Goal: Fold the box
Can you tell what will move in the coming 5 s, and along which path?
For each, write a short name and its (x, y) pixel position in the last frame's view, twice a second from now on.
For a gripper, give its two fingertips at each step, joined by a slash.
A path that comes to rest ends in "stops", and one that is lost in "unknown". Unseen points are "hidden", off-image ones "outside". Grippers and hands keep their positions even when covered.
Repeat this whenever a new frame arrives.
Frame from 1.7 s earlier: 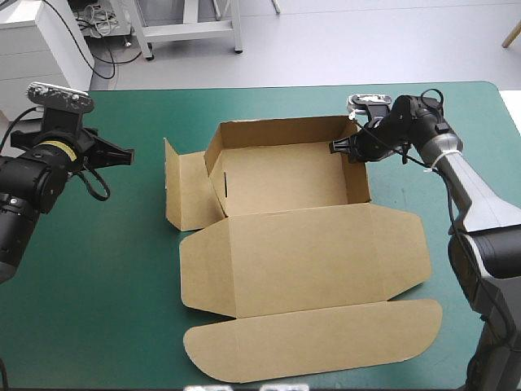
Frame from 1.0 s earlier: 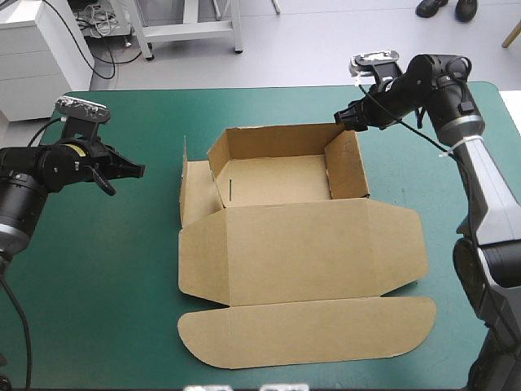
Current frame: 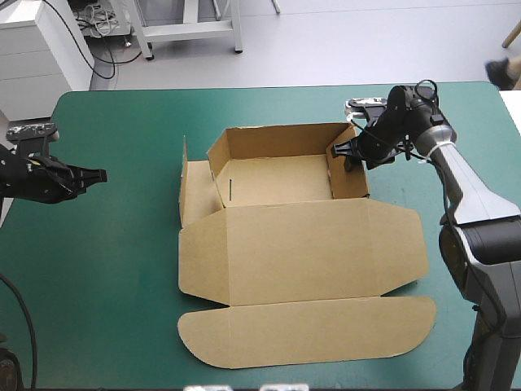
brown cardboard box: (298, 247) (305, 251) (304, 238) (298, 222) (292, 208) (286, 196) (268, 210) (254, 212) (242, 220) (240, 245) (237, 251)
left gripper: (78, 189)/(73, 187) (78, 189)/(73, 187) (81, 188)/(76, 185) (105, 176)/(101, 173) (135, 162)/(132, 159) (163, 149)/(161, 145) (170, 145)/(168, 140) (172, 143)/(170, 138) (170, 148)/(169, 142) (170, 193)/(169, 186) (153, 197)/(144, 196)
right gripper: (348, 170)/(369, 169) (351, 174)/(363, 172) (358, 160)/(367, 158) (361, 147)/(370, 145) (362, 136)/(371, 134) (363, 127)/(371, 124) (332, 135)/(340, 133) (314, 138)/(322, 135) (301, 142)/(309, 140) (278, 158)/(287, 155) (274, 162)/(283, 160)

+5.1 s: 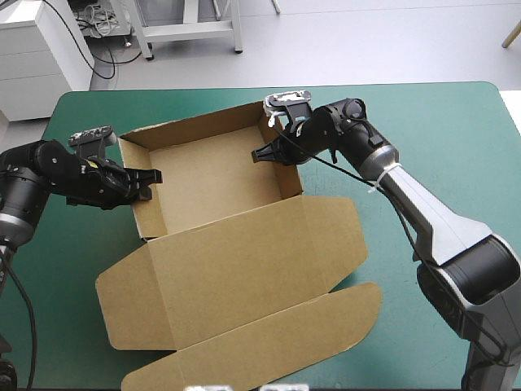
brown cardboard box: (236, 252) (237, 257) (260, 263) (261, 277) (265, 273) (268, 270) (268, 270) (268, 270) (268, 270) (270, 269) (315, 255)
left gripper: (151, 196)/(140, 196) (146, 203)/(137, 204) (183, 195)/(174, 196) (193, 208)/(183, 208) (200, 203)/(183, 203) (210, 186)/(177, 184) (195, 139)/(170, 136) (165, 121)/(140, 115) (137, 194)/(111, 182) (130, 288)/(109, 273) (123, 310)/(97, 298)
right gripper: (274, 162)/(283, 160) (279, 169)/(288, 167) (314, 177)/(323, 175) (318, 200)/(327, 198) (316, 194)/(328, 191) (313, 181)/(334, 176) (314, 157)/(336, 153) (318, 151)/(342, 148) (315, 171)/(336, 168) (323, 185)/(332, 183) (326, 184)/(335, 182)

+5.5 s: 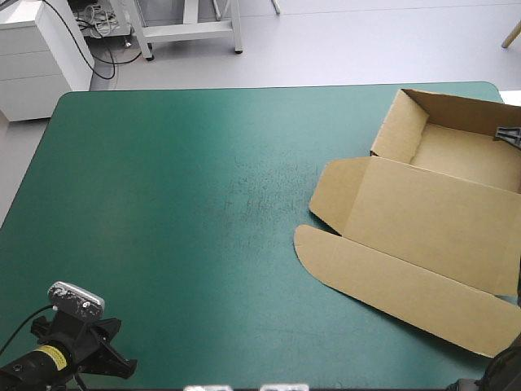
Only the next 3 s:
brown cardboard box: (437, 216) (448, 228) stops
right gripper: outside outside outside (503, 158)/(519, 166) (481, 217)/(512, 220) (455, 285)/(503, 282) (435, 336)/(497, 329)

